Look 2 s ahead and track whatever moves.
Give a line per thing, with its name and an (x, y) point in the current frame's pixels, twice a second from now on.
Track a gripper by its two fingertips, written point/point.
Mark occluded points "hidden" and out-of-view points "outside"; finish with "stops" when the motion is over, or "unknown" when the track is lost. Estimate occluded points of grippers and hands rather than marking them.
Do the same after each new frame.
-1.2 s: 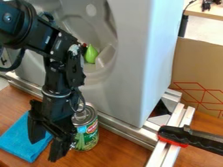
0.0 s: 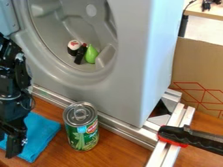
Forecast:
blue cloth: (29, 136) (29, 136) (29, 135) (32, 127) (34, 119)
black robot gripper: (0, 140)/(10, 157) (4, 145)/(17, 158) (7, 147)/(22, 158) (12, 139)/(27, 148) (12, 128)/(27, 137)

